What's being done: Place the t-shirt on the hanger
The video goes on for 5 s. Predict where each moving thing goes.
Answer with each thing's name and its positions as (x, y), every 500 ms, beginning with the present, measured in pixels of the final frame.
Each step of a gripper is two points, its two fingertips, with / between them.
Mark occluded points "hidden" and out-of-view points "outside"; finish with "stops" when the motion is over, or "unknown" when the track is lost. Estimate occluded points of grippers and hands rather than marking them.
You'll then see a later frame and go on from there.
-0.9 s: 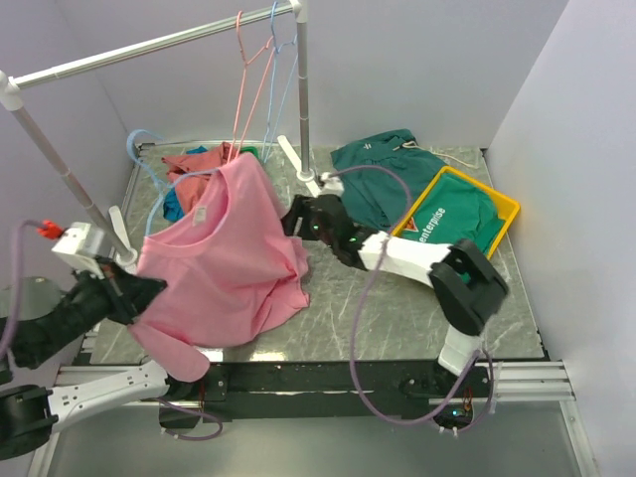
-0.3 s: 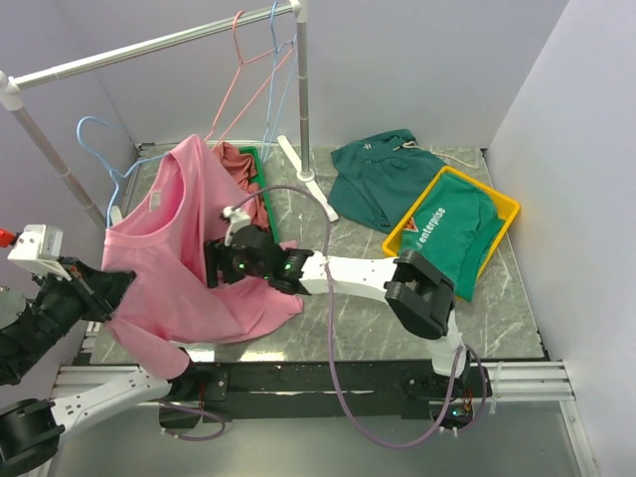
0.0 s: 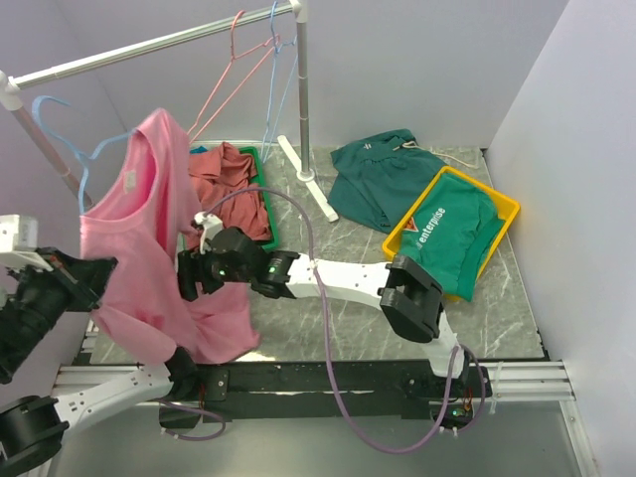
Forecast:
pink t-shirt: (159, 250) (133, 224) (122, 228) (157, 224) (163, 224) (157, 224) (143, 220) (140, 220) (141, 221) (141, 222) (145, 225)
blue wire hanger: (101, 162) (71, 148) (59, 146) (117, 139) (128, 132) (109, 130) (82, 119) (76, 118) (83, 126) (87, 130) (87, 130)
pink wire hanger: (233, 83) (251, 92) (248, 95) (259, 91) (252, 89) (252, 87) (254, 85) (254, 84) (255, 87) stops
robot's left gripper: (115, 257)/(115, 257) (93, 240)/(93, 240) (89, 238)/(89, 238) (131, 221)/(131, 221) (140, 205)/(140, 205) (133, 203)/(133, 203) (119, 194)/(119, 194) (104, 186)/(104, 186) (108, 188)/(128, 180) (82, 181)/(128, 163) (123, 165)/(164, 153)
robot's right gripper: (170, 292)/(191, 280) (149, 306)/(169, 291) (151, 304)/(172, 290) (169, 311)/(190, 297) (159, 307)/(179, 292) (160, 313)/(180, 298) (158, 312)/(177, 298) (160, 315)/(180, 301) (168, 316)/(188, 302) (187, 301)/(209, 288) (223, 280)/(248, 267)

